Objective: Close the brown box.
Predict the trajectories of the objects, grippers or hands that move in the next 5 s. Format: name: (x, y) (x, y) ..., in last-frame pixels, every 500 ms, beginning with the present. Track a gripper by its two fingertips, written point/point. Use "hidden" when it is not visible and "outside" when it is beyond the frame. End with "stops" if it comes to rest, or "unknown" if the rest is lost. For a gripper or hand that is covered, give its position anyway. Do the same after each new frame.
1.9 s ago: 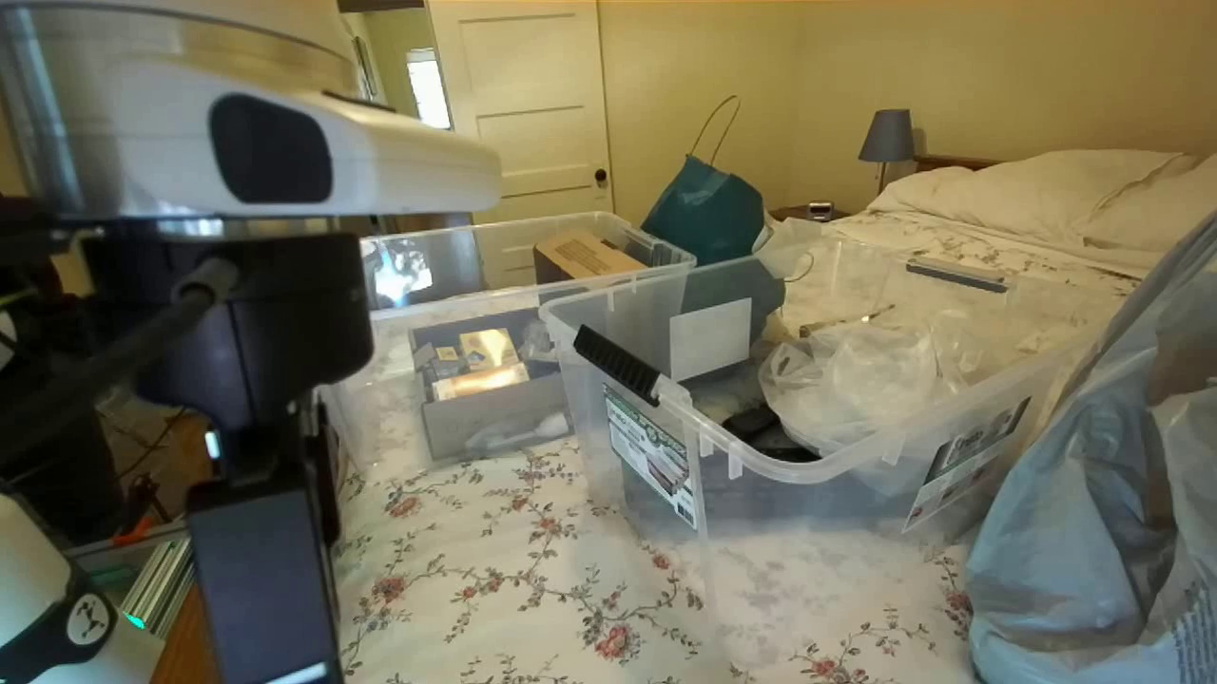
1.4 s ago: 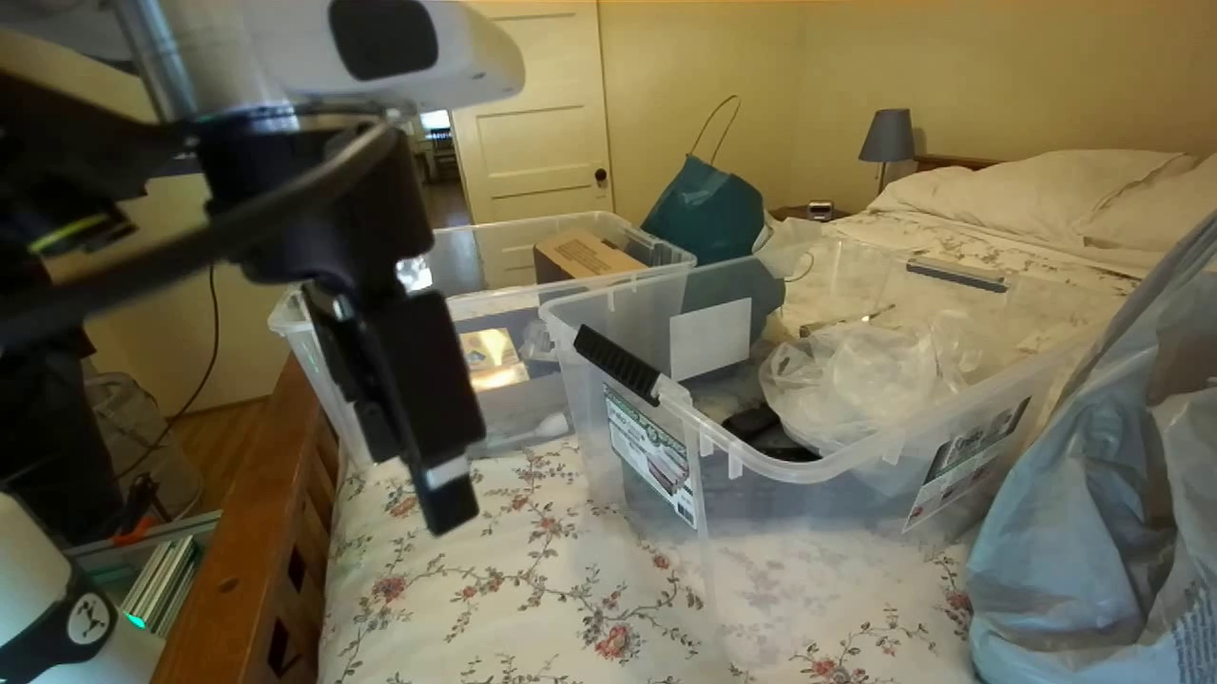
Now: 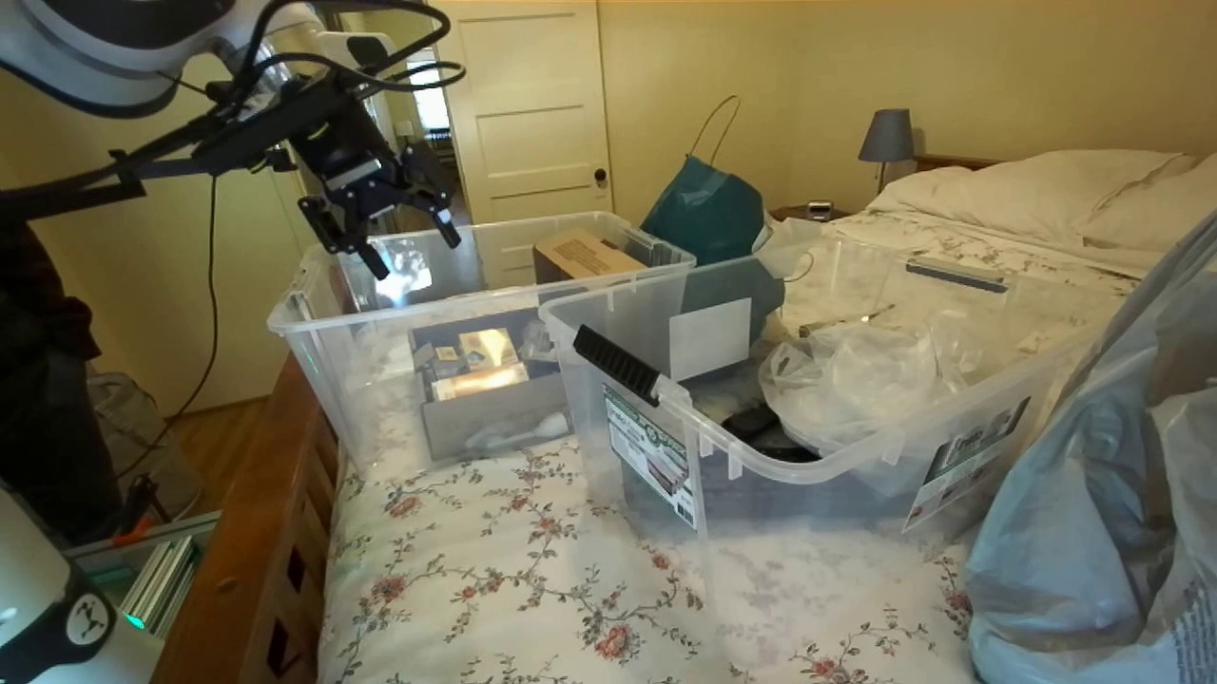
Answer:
gripper: (456, 243)/(391, 273) (470, 190)/(420, 230) (523, 201)/(487, 247) (543, 185)/(515, 233) (562, 176)/(530, 225) (570, 178)/(543, 231) (550, 247)/(526, 295) (574, 237)/(555, 286) (594, 222)/(579, 269) (598, 214)/(591, 237) (591, 227)/(590, 230)

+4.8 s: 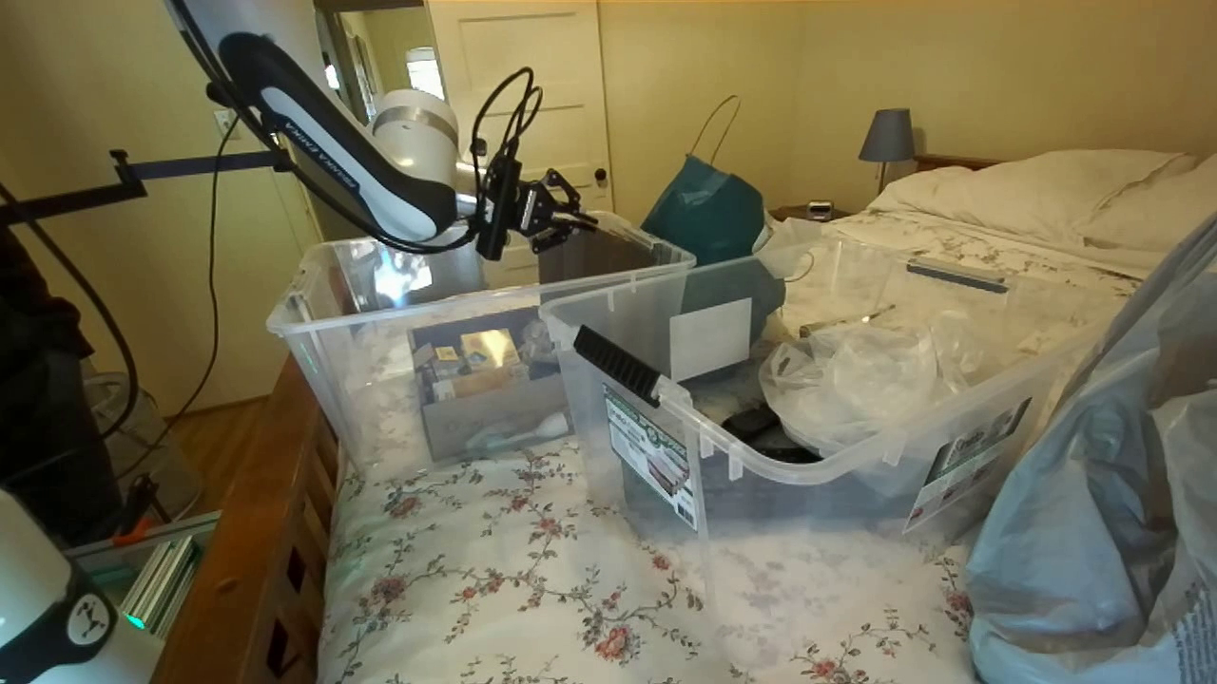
brown cardboard box: (530, 346) (519, 350) (491, 349) (471, 319) (467, 345) (462, 369) (462, 376) (461, 382) (458, 382) (476, 370) (498, 355)
gripper: (593, 220)/(591, 226) (573, 235)/(572, 237) (516, 211)/(514, 213) (458, 113)/(457, 116) (452, 156)/(451, 159) (455, 224)/(453, 226) (453, 233)/(451, 235) (415, 285)/(413, 287) (401, 305)/(399, 306) (402, 311)/(371, 318) (407, 270)/(350, 289)

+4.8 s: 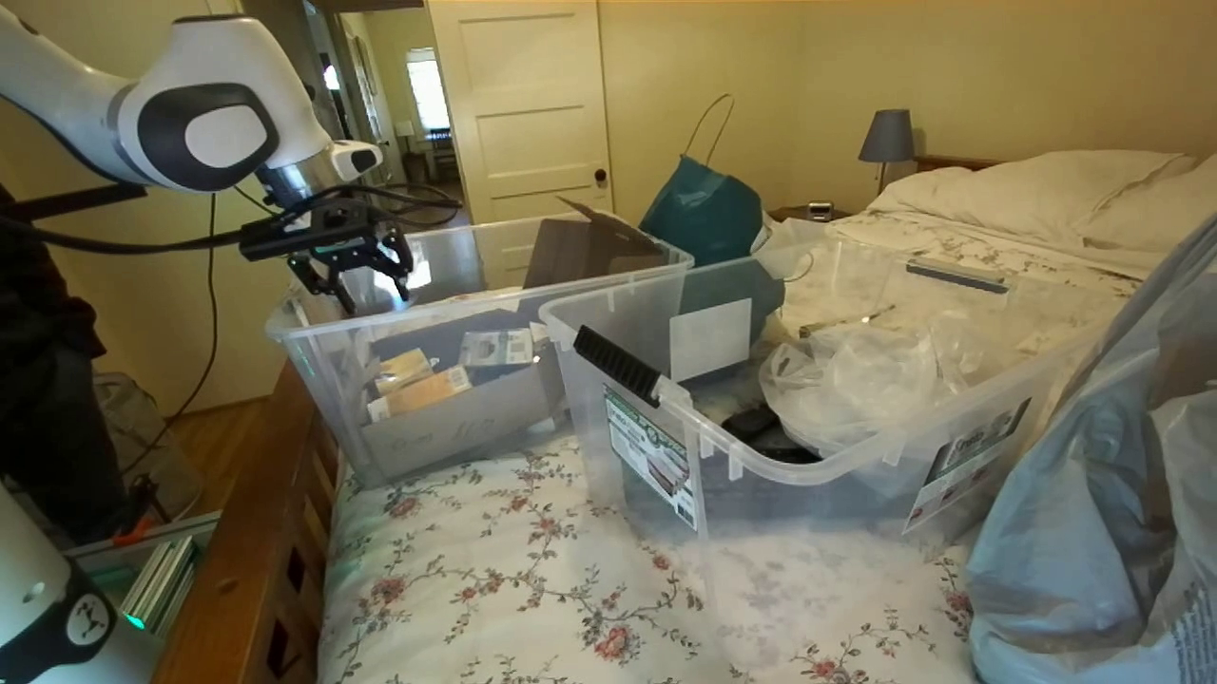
brown cardboard box: (498, 355) (498, 355) (498, 355) (498, 355) (498, 355) (498, 355) (498, 355) (498, 355) (498, 355) (499, 354) (517, 333)
gripper: (404, 296)/(355, 308) (423, 226)/(374, 257) (477, 182)/(440, 229) (491, 172)/(464, 223) (500, 193)/(476, 242) (518, 191)/(494, 239) (568, 174)/(543, 223) (580, 202)/(552, 245) (589, 216)/(576, 241) (593, 227)/(591, 231) (594, 207)/(593, 209)

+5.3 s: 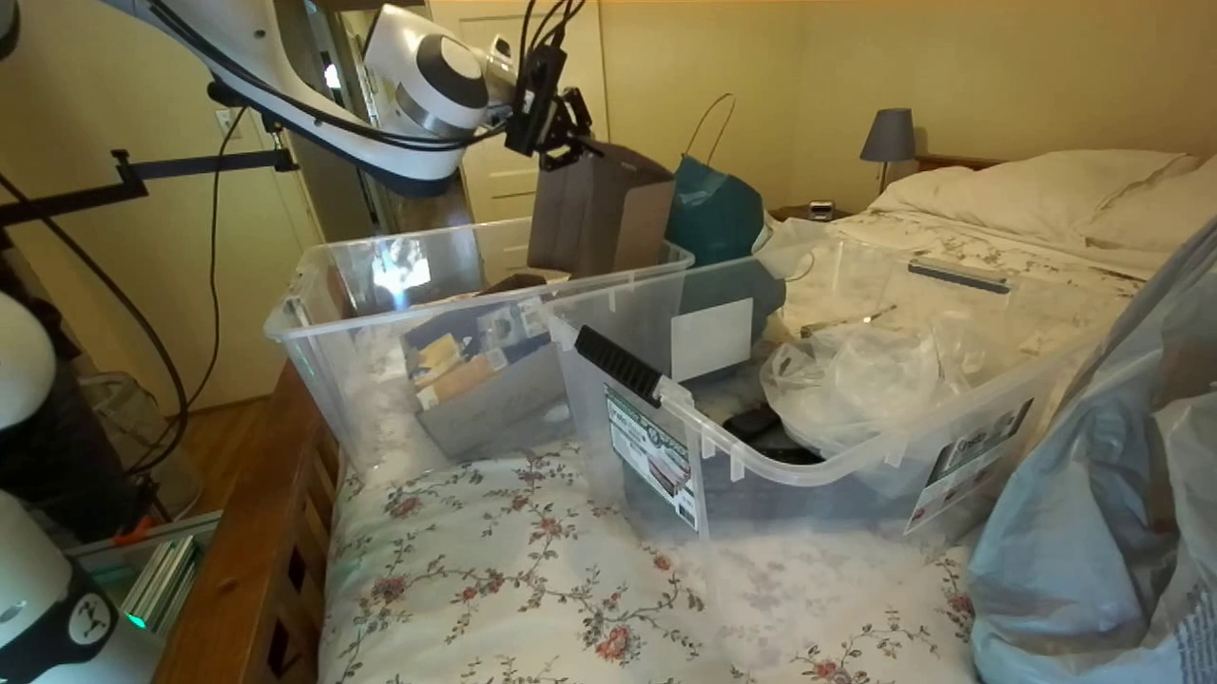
brown cardboard box: (534, 313) (558, 293) (521, 348) (513, 344) (513, 342) (504, 350) (494, 357) (510, 371) (509, 379) stops
gripper: (598, 149)/(597, 152) (600, 102)/(599, 105) (590, 197)/(590, 199) (582, 187)/(581, 189) (587, 189)/(586, 191) (557, 208)/(555, 210) (525, 228)/(523, 229) (508, 269)/(506, 270) (488, 298)/(486, 299) (476, 320)/(473, 321) (473, 340)/(456, 343)

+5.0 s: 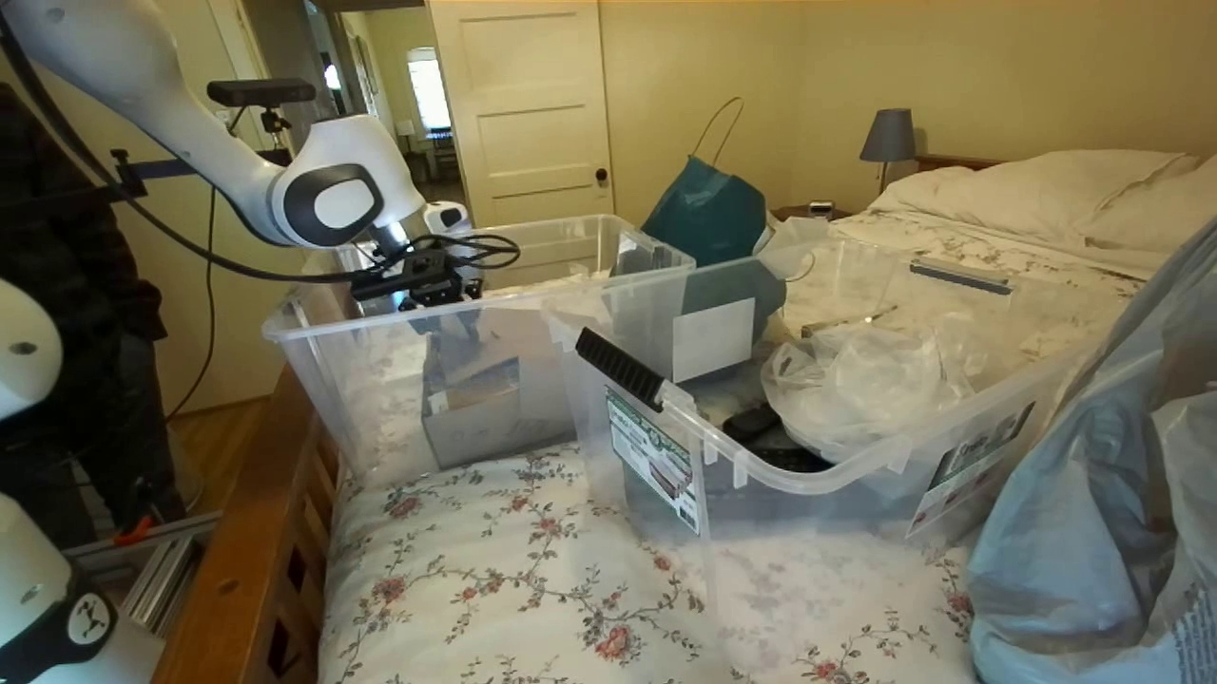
gripper: (473, 340)/(456, 343) (477, 368)/(437, 373) (487, 307)/(441, 322) (490, 206)/(454, 234) (538, 211)/(508, 236) (531, 220)/(502, 238) (544, 210)/(503, 235) (553, 202)/(508, 230) (557, 213)/(511, 242) (552, 232)/(506, 258) (561, 229)/(517, 256)

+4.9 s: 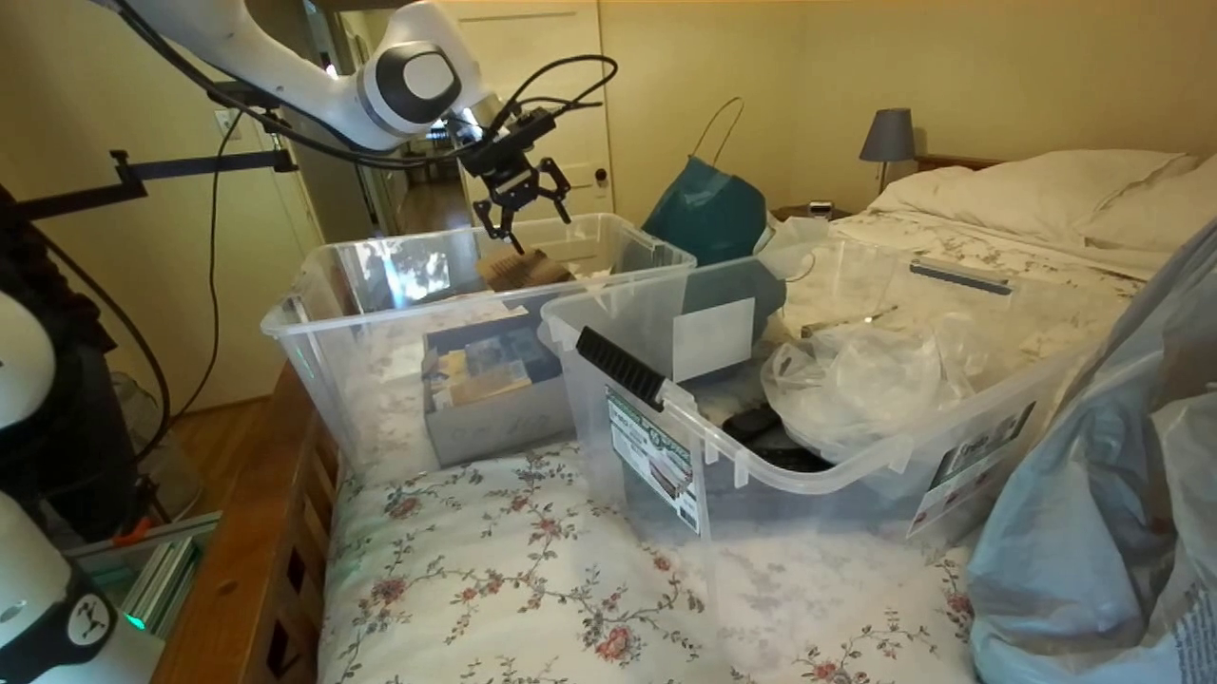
brown cardboard box: (504, 363) (504, 363) (504, 363) (504, 363) (504, 363) (504, 363) (506, 363) (509, 363) (510, 348) (491, 355) (477, 372)
gripper: (565, 222)/(522, 250) (548, 227)/(495, 240) (542, 216)/(486, 223) (552, 229)/(496, 235) (543, 253)/(502, 256) (561, 242)/(518, 249) (565, 256)/(544, 259) (552, 253)/(550, 253) (545, 227)/(543, 227) (483, 222)/(481, 221) (445, 293)/(444, 292)

